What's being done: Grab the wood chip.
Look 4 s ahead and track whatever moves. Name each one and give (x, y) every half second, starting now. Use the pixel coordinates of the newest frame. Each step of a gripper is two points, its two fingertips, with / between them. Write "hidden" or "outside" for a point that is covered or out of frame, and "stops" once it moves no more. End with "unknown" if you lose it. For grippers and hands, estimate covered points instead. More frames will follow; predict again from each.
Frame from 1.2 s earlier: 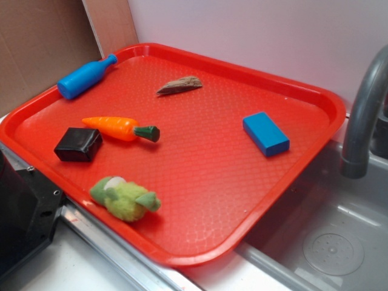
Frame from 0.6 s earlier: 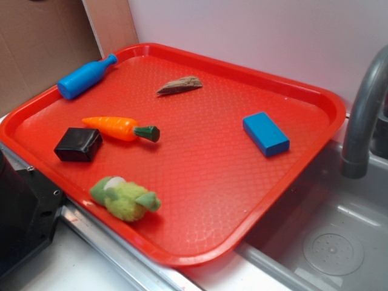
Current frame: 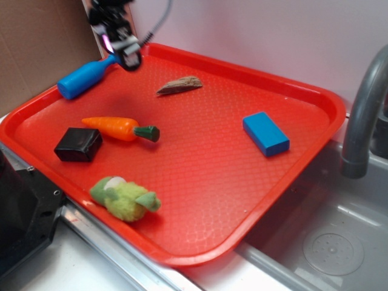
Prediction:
brown wood chip: (180, 85) (180, 85) (180, 85) (180, 85) (180, 85) (180, 85) (184, 82) (177, 83) (167, 87)
robot's right gripper: (123, 55)/(137, 67) (148, 98)/(162, 116) (159, 98)/(174, 117) (157, 99)/(173, 118) (155, 100)/(171, 119) (154, 99)/(170, 118) (173, 78)/(187, 98) (184, 81)/(191, 93) (159, 65)/(168, 75)

